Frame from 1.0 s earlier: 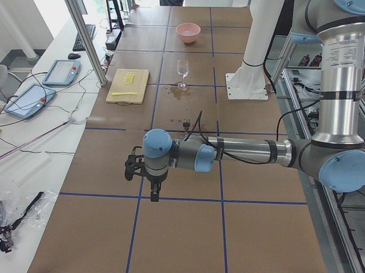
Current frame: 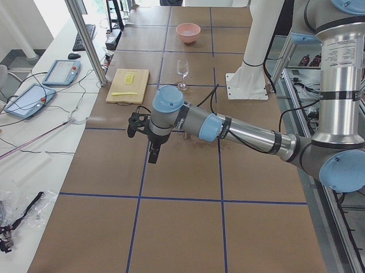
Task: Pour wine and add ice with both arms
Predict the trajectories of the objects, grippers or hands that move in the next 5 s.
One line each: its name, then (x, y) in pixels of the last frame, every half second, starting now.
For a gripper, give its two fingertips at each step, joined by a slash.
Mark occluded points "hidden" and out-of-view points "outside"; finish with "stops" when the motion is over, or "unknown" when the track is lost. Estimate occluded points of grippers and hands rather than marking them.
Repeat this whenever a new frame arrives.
robot's left gripper: (152, 161)/(156, 142) (173, 133)/(174, 116) (190, 122)/(189, 106) (200, 124)/(198, 110) (201, 129)/(198, 115) (195, 133)/(193, 120) (192, 137)/(191, 124) (190, 136)/(189, 124) (187, 136)/(186, 124) (185, 136)/(184, 127) (183, 135)/(183, 129)

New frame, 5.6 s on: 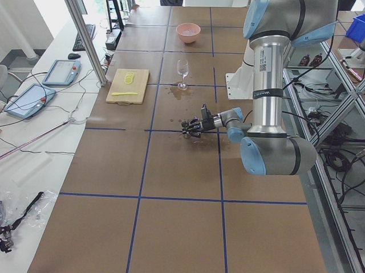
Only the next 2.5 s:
small metal jigger: (185, 129) (182, 118) (179, 108) (177, 95) (177, 80) (177, 65)
robot's left gripper: (182, 133)/(182, 130) (180, 128)/(180, 125) (175, 116)/(174, 113) (173, 97)/(173, 94) (171, 79)/(171, 76) (172, 66)/(173, 64)

